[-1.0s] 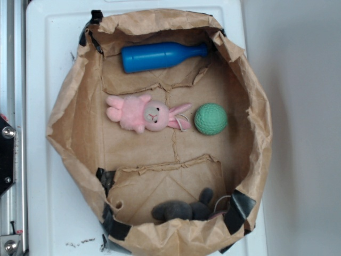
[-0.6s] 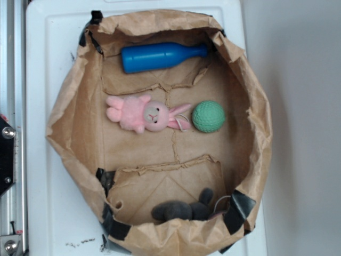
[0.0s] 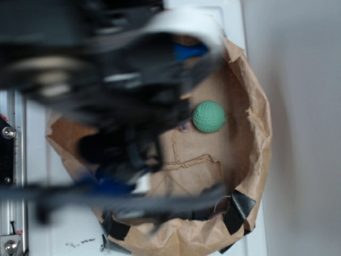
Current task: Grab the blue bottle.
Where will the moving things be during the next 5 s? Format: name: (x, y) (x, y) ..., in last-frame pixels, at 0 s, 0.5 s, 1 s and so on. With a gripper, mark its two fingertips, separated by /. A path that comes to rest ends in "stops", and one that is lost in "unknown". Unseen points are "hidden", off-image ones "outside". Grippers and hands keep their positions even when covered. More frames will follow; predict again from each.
blue plastic bottle: (160, 57) (160, 57) (160, 57) (160, 57) hidden (160, 57) (160, 57) (160, 57) (160, 55) (158, 65) (154, 72)
green textured ball: (209, 117) (209, 117) (209, 117) (209, 117) (209, 117) (209, 117) (208, 116) (207, 114) (205, 111) stops
black robot gripper: (144, 163)/(147, 133) (251, 114)/(256, 84) (258, 99)/(263, 69) (207, 105)/(214, 76) (146, 117)/(153, 89) (153, 133)/(159, 107) (167, 120)/(170, 91) (164, 86)/(163, 52) (171, 82)/(168, 47) (170, 92)/(167, 56) (165, 94)/(162, 60)

